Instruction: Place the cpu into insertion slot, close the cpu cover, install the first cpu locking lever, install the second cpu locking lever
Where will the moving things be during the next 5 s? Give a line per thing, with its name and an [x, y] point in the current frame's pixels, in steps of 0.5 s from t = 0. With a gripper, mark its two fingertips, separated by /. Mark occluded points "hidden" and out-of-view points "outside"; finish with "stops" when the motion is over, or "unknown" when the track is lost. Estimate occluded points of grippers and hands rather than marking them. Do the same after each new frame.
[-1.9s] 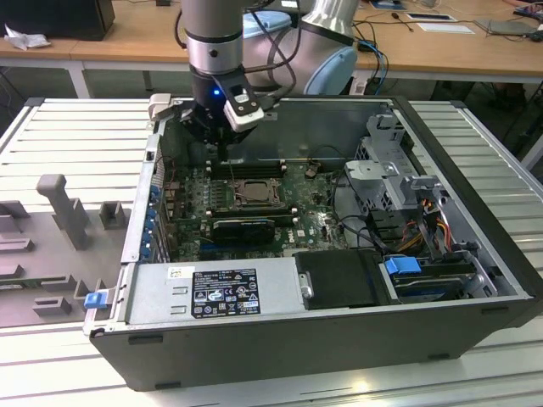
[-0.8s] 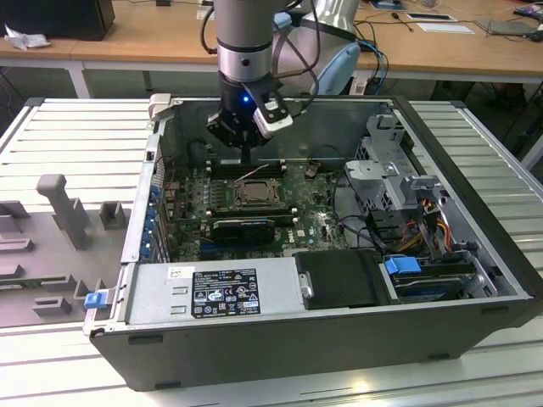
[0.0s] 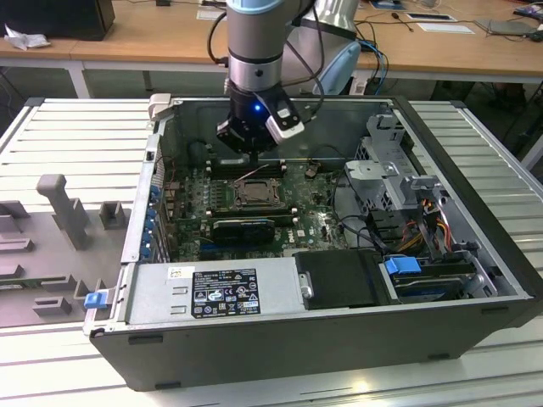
gripper: [253, 167]/[253, 167] [255, 167]/[255, 167] [258, 168]/[258, 168] [261, 171]/[260, 171] [261, 173]/[261, 173] stops

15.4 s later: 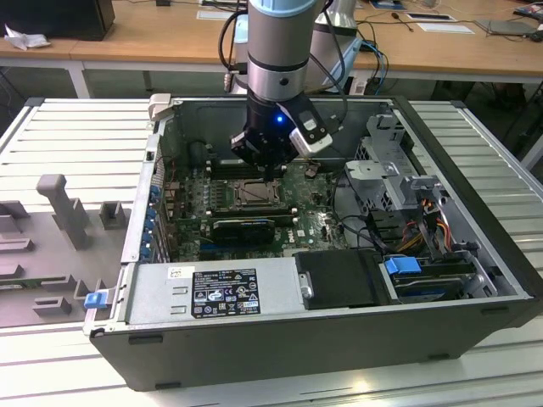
gripper: [268, 180]/[268, 180] [268, 179]/[268, 179] [269, 181]/[268, 181] [269, 184]/[269, 184] [269, 186]/[269, 186] [270, 189]/[269, 189] [265, 191]/[265, 191] [261, 196]/[260, 196] [254, 198]/[254, 198] [249, 204]/[249, 204] [243, 205]/[243, 205]

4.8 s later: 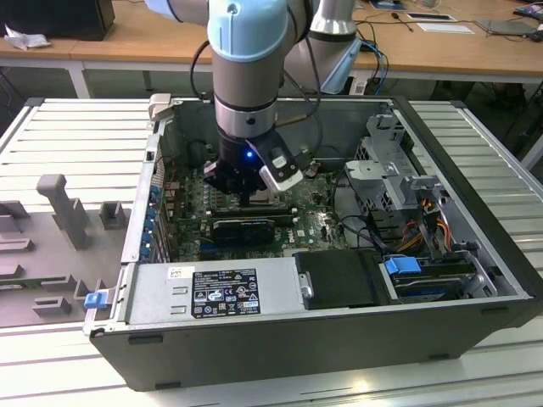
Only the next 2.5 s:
gripper: [244, 205]/[244, 205] [239, 204]/[238, 204] [236, 207]/[236, 207] stops

